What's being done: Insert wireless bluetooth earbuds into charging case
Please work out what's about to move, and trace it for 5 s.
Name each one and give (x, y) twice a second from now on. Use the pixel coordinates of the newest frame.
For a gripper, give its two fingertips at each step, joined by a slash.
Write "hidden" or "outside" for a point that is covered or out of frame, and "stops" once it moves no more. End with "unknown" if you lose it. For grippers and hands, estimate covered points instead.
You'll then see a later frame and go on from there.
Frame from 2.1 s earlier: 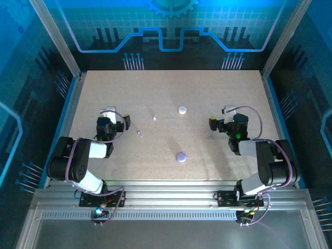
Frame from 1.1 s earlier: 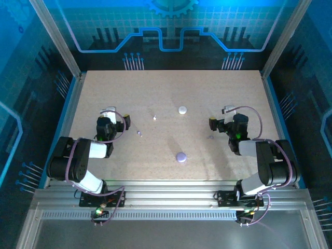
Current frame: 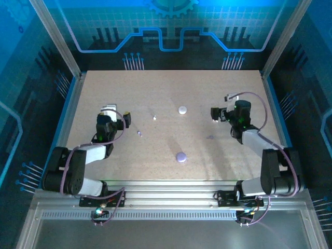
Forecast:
purple charging case: (181, 157) (181, 157) (181, 157) (181, 157) (181, 157) (181, 157) hidden hidden hidden (184, 150) (187, 148)
robot's left gripper: (108, 112)/(126, 113) (124, 98)/(141, 103) (155, 126)/(164, 139) (172, 154)/(174, 168) (177, 151)/(181, 166) (177, 151)/(181, 165) (176, 151)/(181, 163) (177, 152)/(180, 159) (176, 151)/(178, 159) (182, 147)/(184, 156) (185, 144)/(187, 153)
robot's right gripper: (216, 108)/(233, 107) (212, 115)/(230, 116) (215, 126)/(230, 132) (217, 128)/(228, 136) (216, 130)/(227, 137) (216, 131)/(227, 138) (217, 131)/(227, 138) (217, 132)/(227, 139) (211, 136)/(220, 141) (200, 147)/(206, 150) (194, 149)/(199, 152)

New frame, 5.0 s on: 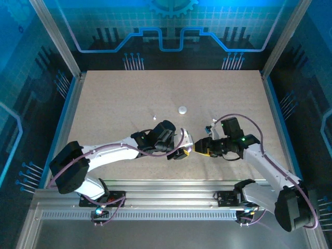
purple charging case: (187, 148) (186, 148) (187, 147) (186, 147) (186, 147) (187, 143) (187, 135) (175, 139) (171, 142) (169, 142) (168, 142)
robot's left gripper: (185, 144)/(187, 153) (185, 145)/(186, 153) (186, 143)/(187, 152) (185, 143)/(187, 152) (186, 143)/(187, 151) (185, 140)/(187, 153) (173, 131)/(176, 146) (165, 137)/(166, 151) (165, 138)/(165, 152) (166, 138)/(166, 149) (167, 139)/(167, 148)
robot's right gripper: (194, 149)/(199, 152) (190, 144)/(195, 147) (189, 142)/(193, 144) (189, 143)/(193, 145) (187, 146)/(190, 148) (188, 145)/(189, 146) (190, 134)/(192, 133) (178, 141)/(178, 138) (175, 145)/(174, 141) (173, 144)/(173, 141) (172, 144)/(171, 141)

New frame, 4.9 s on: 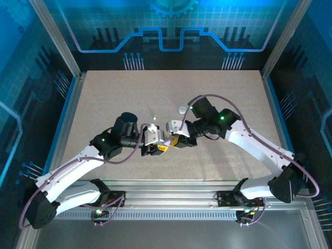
robot's right gripper: (172, 144)/(171, 140) (172, 145)/(171, 141) (177, 149)/(177, 141) (175, 146)/(175, 140) (175, 145)/(175, 141) (176, 143)/(176, 140) (175, 142)/(174, 140) (175, 141)/(175, 139) (175, 143)/(175, 141) stops

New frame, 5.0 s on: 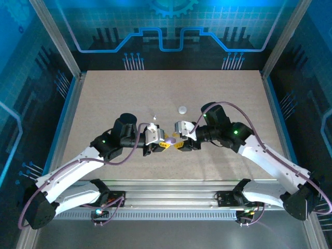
purple charging case: (170, 141) (170, 141) (170, 141) (169, 140) (169, 140) (166, 136) (156, 125) (138, 118) (118, 118) (110, 118) (110, 118)
robot's left gripper: (169, 140)/(169, 145) (169, 140)/(169, 145) (169, 140)/(169, 145) (169, 140)/(169, 144) (168, 139)/(168, 143) (168, 141)/(169, 145) (163, 132)/(164, 135) (130, 116)/(132, 117) (112, 119)/(116, 119) stops
robot's right gripper: (175, 144)/(175, 136) (177, 142)/(178, 131) (174, 142)/(176, 131) (172, 142)/(173, 131) (172, 139)/(174, 128) (174, 128)/(178, 119) (178, 123)/(184, 115) (166, 120)/(173, 118) (140, 128)/(145, 126) (138, 132)/(144, 129) (137, 132)/(142, 130)

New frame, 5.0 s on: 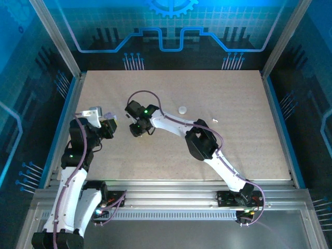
purple charging case: (110, 118) (110, 118) (110, 118) (110, 118) (111, 118) (112, 118) (131, 120) (149, 121) (157, 122) stops
purple earbud: (140, 133) hidden hidden hidden hidden hidden hidden hidden hidden (156, 113) (155, 118)
robot's left gripper: (111, 120)/(114, 120) (111, 120)/(114, 120) (111, 121)/(114, 120) (111, 121)/(115, 121) (112, 121)/(115, 121) (113, 121)/(116, 121) (130, 123)/(133, 123) (149, 123)/(151, 125) (158, 124)/(160, 127) stops
robot's right gripper: (137, 132)/(142, 130) (139, 133)/(143, 131) (140, 133)/(143, 131) (143, 134)/(146, 132) (156, 139)/(159, 137) (164, 142)/(167, 141) (167, 126)/(170, 126) (165, 111)/(168, 111) (161, 109)/(164, 108) (157, 109)/(160, 107) (157, 114)/(160, 113)

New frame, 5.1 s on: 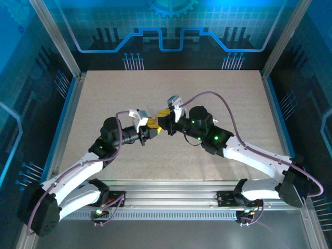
robot's right gripper: (158, 115)/(160, 113) (159, 116)/(161, 114) (160, 116)/(162, 114) (160, 118)/(163, 115) (159, 119)/(163, 115) (158, 120)/(163, 115) (157, 121)/(164, 114) (156, 120)/(164, 113) (162, 115)/(170, 109) (171, 130)/(174, 116) (166, 134)/(167, 119)

